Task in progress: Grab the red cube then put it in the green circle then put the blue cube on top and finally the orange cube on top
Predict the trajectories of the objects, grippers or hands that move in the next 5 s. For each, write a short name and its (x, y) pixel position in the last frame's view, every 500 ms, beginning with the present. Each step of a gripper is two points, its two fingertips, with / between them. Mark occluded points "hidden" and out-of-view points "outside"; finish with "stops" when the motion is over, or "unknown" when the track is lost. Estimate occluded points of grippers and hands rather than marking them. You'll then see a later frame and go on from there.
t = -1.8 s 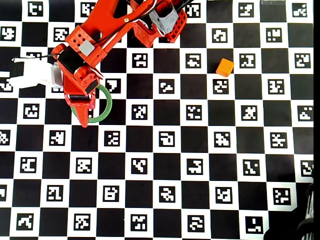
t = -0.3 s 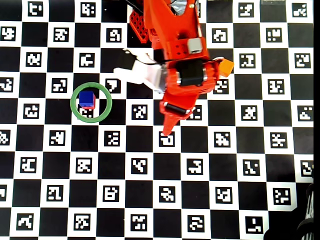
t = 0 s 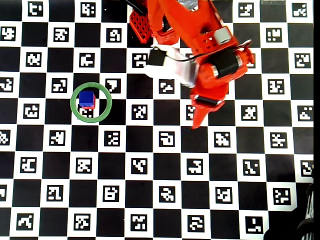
red robot gripper: (194, 128)/(203, 95) (232, 110)/(235, 75) (248, 92)/(250, 58) (255, 85)/(259, 52) (245, 89)/(253, 57) (238, 92)/(245, 60) (238, 90)/(241, 59) (236, 91)/(238, 59) (234, 91)/(236, 60) (230, 91)/(234, 60) (228, 92)/(235, 61)

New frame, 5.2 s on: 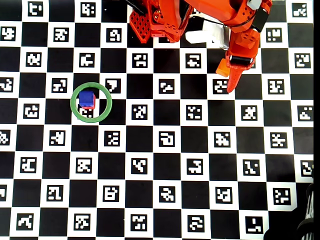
orange cube: (225, 67) (225, 68) (224, 70) (222, 72) (221, 74) hidden hidden hidden (210, 81) hidden hidden
red robot gripper: (229, 92)/(236, 61) (225, 99)/(234, 67) (226, 103)/(233, 70) (224, 104)/(231, 71) (221, 104)/(229, 71) (215, 104)/(223, 73) (213, 99)/(220, 74) (212, 95)/(217, 76) (204, 93)/(208, 79) (172, 101)/(175, 87) (140, 110)/(142, 96)

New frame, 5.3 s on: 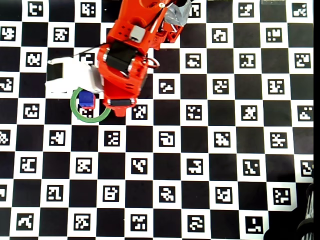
red robot gripper: (121, 115)/(122, 101) (108, 112)/(110, 98) (96, 109)/(97, 95) (83, 106)/(85, 91) (83, 108)/(85, 93) (83, 109)/(85, 94) (83, 109)/(85, 94) (83, 116)/(85, 94) (85, 127)/(86, 93) (96, 124)/(96, 94) (112, 119)/(114, 98)

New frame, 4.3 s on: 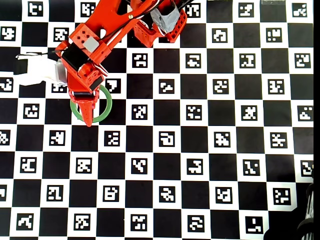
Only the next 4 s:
red robot gripper: (89, 126)/(88, 92) (106, 121)/(107, 96) (122, 116)/(126, 101) (158, 112)/(157, 106) (157, 114)/(154, 111) (155, 110)/(151, 108) (156, 104)/(152, 103) (157, 98)/(153, 97) (159, 91)/(154, 91)

